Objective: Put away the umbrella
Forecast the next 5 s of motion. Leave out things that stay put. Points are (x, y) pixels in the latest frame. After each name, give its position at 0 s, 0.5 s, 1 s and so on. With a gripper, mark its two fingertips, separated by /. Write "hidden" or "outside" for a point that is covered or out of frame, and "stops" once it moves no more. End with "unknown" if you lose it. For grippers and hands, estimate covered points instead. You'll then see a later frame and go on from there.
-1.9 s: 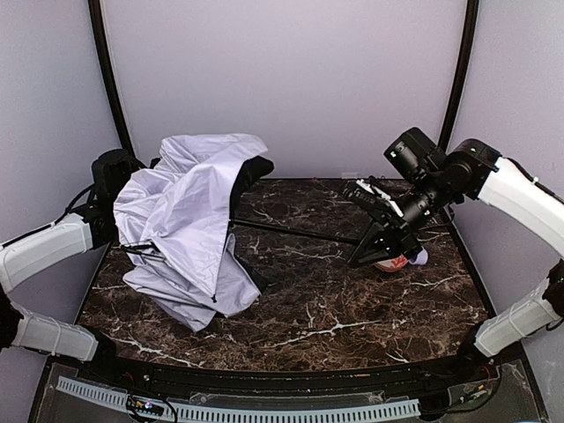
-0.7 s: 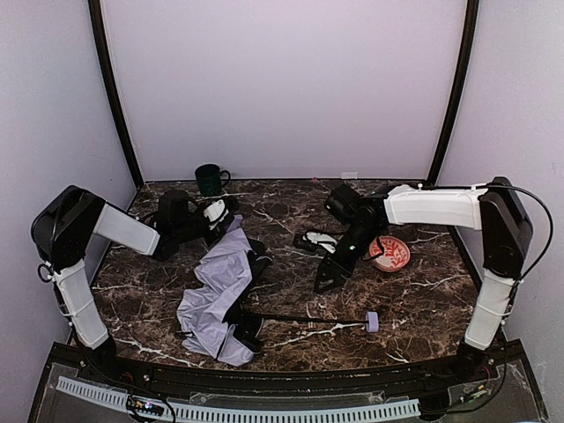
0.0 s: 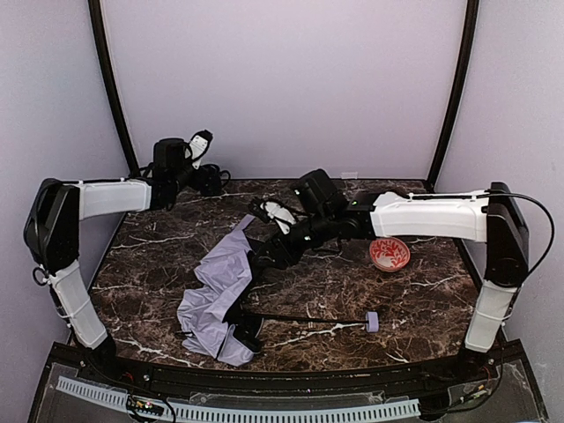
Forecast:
lavender folding umbrella: (231, 298) (231, 298) (245, 285) (281, 278) (285, 278) (286, 279) (288, 282) (286, 286) stops
robot's left gripper: (189, 154)/(215, 169) (205, 180)/(225, 198) (217, 261)/(231, 274) (257, 252)/(273, 269) (262, 264)/(265, 295) (277, 305)/(274, 332) (278, 282)/(278, 283) (274, 277)/(275, 278) (262, 283)/(262, 284) stops
robot's right gripper: (255, 261)/(265, 249) (294, 323)/(302, 310) (312, 306)/(316, 301) (332, 279)/(344, 264) (277, 240)/(287, 231) (268, 274)/(276, 269) (270, 285)/(275, 279) (274, 288)/(278, 284) (287, 266)/(295, 260) (309, 238)/(319, 225) (287, 287)/(291, 270)

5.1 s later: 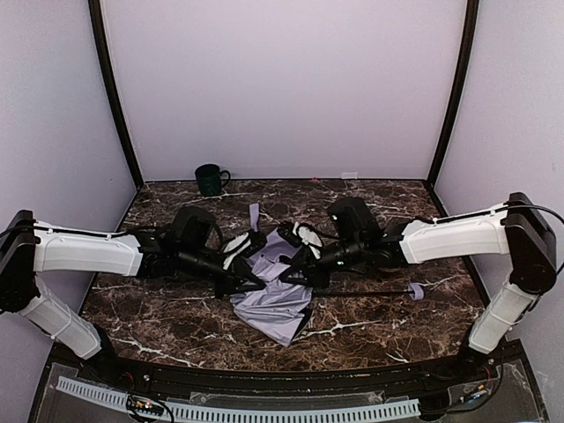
lavender folding umbrella: (283, 287) (283, 282) (283, 284) (284, 287) (281, 283) (281, 282) (281, 281) (280, 276) (282, 274) stops
robot's left gripper: (264, 285)/(265, 286) (259, 237)/(270, 266) (271, 258)/(276, 288) (279, 256)/(280, 257) (267, 269)/(267, 270) (270, 271)/(270, 272) (270, 273)/(270, 273) (271, 274)/(271, 274) (272, 275)/(272, 275) (256, 254)/(269, 270) (258, 235)/(268, 260)
robot's right gripper: (281, 279)/(283, 274) (287, 262)/(287, 262) (282, 270)/(282, 270) (283, 282)/(285, 281) (297, 270)/(303, 269) (297, 290)/(305, 271) (275, 332)/(273, 308) (265, 268)/(265, 268) (276, 270)/(276, 270) (280, 273)/(280, 273) (280, 275)/(280, 275)

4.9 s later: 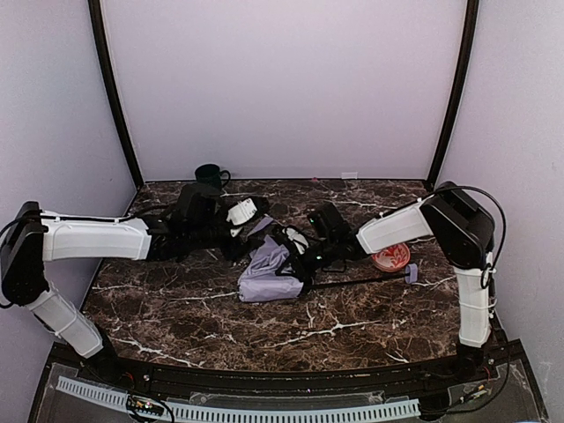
robot's left gripper: (252, 221)/(264, 243) (268, 275)/(269, 304) (270, 280)/(271, 298) (274, 285)/(275, 298) (274, 287)/(275, 295) (273, 288)/(274, 295) (271, 289)/(272, 294) (269, 289)/(270, 293) (267, 290)/(268, 294) (259, 279)/(263, 286) (235, 253)/(238, 275)
robot's right gripper: (280, 275)/(280, 275) (280, 275)/(280, 275) (281, 273)/(286, 270) (302, 243)/(311, 238) (310, 253)/(318, 239) (301, 304)/(303, 274) (290, 300)/(290, 273) (287, 295)/(286, 265) (279, 292)/(278, 276) (277, 292)/(277, 283) (279, 292)/(280, 287)

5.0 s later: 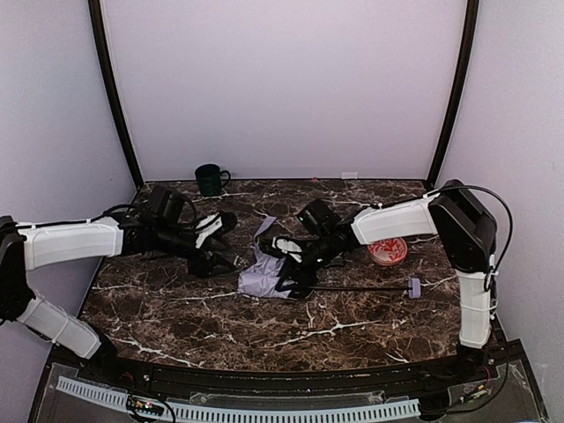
lavender folding umbrella: (285, 276) (289, 291) (291, 289) (292, 283) (288, 287) (286, 290) (287, 291) (289, 289) (290, 287) (291, 287) (292, 283)
robot's left gripper: (232, 249)/(236, 269) (265, 288)/(259, 318) (269, 299)/(267, 310) (269, 294)/(268, 304) (267, 300)/(267, 306) (265, 304)/(265, 309) (245, 268)/(250, 287) (232, 241)/(238, 276) (258, 278)/(252, 314) (273, 272)/(269, 302) (274, 279)/(272, 297)
robot's right gripper: (279, 292)/(280, 286) (282, 308)/(282, 306) (282, 299)/(284, 297) (312, 265)/(319, 258) (291, 313)/(294, 282) (282, 306)/(281, 289) (282, 306)/(283, 292) (284, 301)/(286, 292) (284, 298)/(286, 294) (284, 294)/(286, 292) (292, 277)/(300, 275)

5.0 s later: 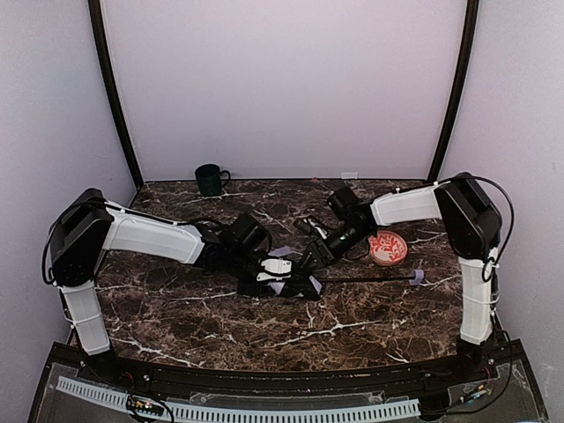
lavender folding umbrella: (293, 282) (294, 290) (295, 299) (292, 303) (291, 303) (289, 301) (294, 293) (300, 275) (305, 243) (302, 225) (304, 214)
robot's left gripper: (273, 280)/(272, 296) (276, 293)/(275, 307) (276, 302)/(275, 312) (273, 313)/(272, 319) (269, 315)/(268, 320) (268, 304)/(268, 312) (251, 264)/(257, 286) (241, 254)/(250, 277) (261, 246)/(267, 272) (276, 255)/(278, 275) (279, 266)/(279, 268)
robot's right gripper: (298, 270)/(306, 269) (319, 236)/(331, 229) (328, 275)/(336, 251) (295, 327)/(291, 295) (283, 318)/(280, 298) (282, 310)/(281, 299) (290, 304)/(290, 292) (301, 278)/(303, 267) (304, 250)/(307, 238) (301, 231)/(305, 218) (303, 222)/(308, 208)

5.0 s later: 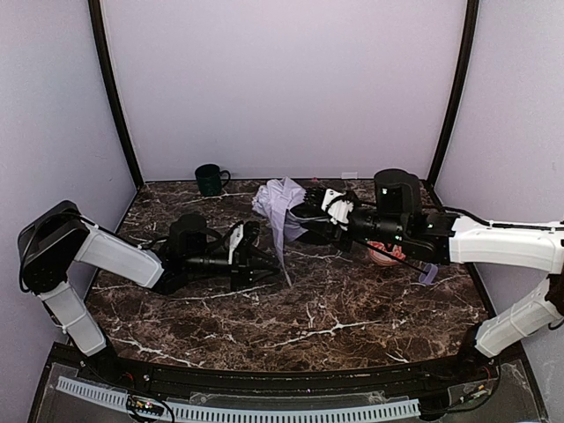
lavender folding umbrella: (303, 215) (308, 203) (305, 201) (307, 197) (314, 192) (316, 208) (308, 261) (301, 305) (294, 306) (297, 314) (300, 316)
robot's left gripper: (278, 263)/(279, 271) (277, 256)/(278, 276) (288, 248)/(286, 276) (290, 267)/(290, 267) (296, 282)/(296, 282) (289, 292)/(289, 292) (285, 251)/(285, 251) (280, 252)/(280, 252) (270, 291)/(270, 292) (279, 320)/(279, 320) (281, 337)/(281, 337)
robot's right gripper: (303, 222)/(307, 209) (309, 212)/(313, 199) (307, 208)/(311, 195) (307, 207)/(311, 193) (315, 199)/(320, 188) (314, 200)/(317, 190) (312, 272)/(306, 258) (299, 317)/(294, 306) (288, 312)/(287, 305) (288, 318)/(289, 311) (290, 328)/(294, 302)

